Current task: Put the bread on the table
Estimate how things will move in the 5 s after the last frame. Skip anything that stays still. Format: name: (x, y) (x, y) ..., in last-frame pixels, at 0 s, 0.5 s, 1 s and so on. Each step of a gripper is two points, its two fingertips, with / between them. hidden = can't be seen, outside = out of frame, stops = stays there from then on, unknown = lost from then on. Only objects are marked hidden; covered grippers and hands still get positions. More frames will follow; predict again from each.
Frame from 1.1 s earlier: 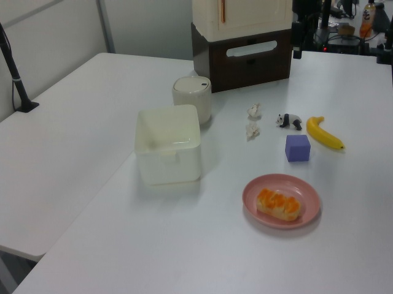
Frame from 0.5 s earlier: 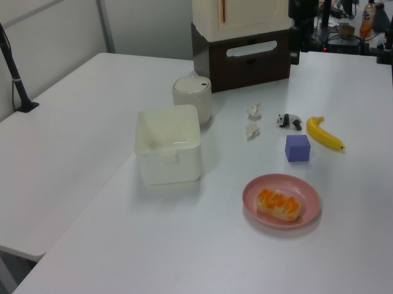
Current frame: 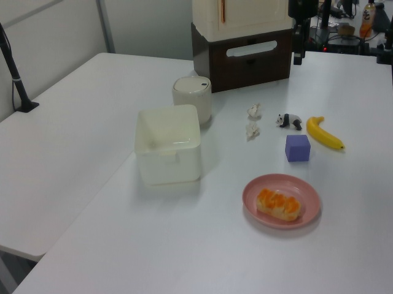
gripper: (301, 58)/(297, 65) (299, 62)/(299, 62) (299, 62)/(299, 62) (280, 61)/(280, 62) (241, 64)/(241, 64) (217, 65)/(217, 65) (205, 74)/(205, 74) (205, 80)/(205, 80) (217, 72)/(216, 72) (259, 90)/(257, 93) (273, 80)/(268, 94)

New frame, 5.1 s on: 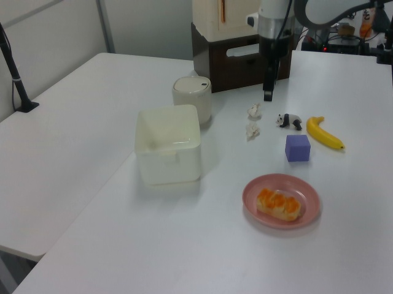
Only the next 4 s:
bread with orange topping: (279, 205) (279, 205) (279, 205) (279, 205) (278, 204) (275, 190) (267, 152) (264, 127) (263, 134)
gripper: (272, 85)/(268, 101) (276, 129)/(277, 146) (281, 173)/(277, 193) (281, 190)/(276, 211) (283, 200)/(279, 216) (281, 200)/(280, 205) (265, 147)/(264, 151) (268, 125)/(266, 131) (270, 105)/(264, 118)

